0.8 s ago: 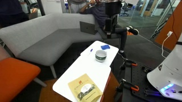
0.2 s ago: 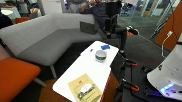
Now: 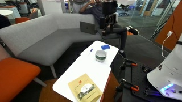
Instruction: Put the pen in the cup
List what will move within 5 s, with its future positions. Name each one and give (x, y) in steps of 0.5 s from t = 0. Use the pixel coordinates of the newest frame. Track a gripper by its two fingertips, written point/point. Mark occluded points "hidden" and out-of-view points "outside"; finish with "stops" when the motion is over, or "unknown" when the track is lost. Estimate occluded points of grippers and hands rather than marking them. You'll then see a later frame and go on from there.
pen with blue cap: (90, 52) (90, 52) (90, 52) (90, 52) (90, 52) (90, 52) (90, 52) (90, 52) (90, 52) (90, 51) (93, 47)
gripper: (110, 32)/(104, 36) (97, 32)/(88, 33) (93, 40)/(84, 39) (95, 45)/(87, 43) (96, 45)/(88, 43) (96, 45)/(89, 44) (96, 47)/(89, 45) (95, 49)/(89, 48) (93, 50)/(91, 49) (92, 49)/(91, 49) (97, 43)/(96, 42)

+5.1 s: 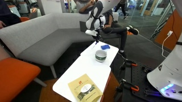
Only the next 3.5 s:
pen with blue cap: (94, 46) (99, 45) (99, 45) (99, 46) (100, 48) (100, 50) (102, 52) (103, 55)
gripper: (98, 42)/(97, 42) (102, 40)/(101, 39) (103, 39)/(102, 39) (104, 41)/(103, 40) (105, 43)/(104, 42) (104, 46)/(103, 45) (104, 48)/(103, 47) (101, 47)/(97, 44)

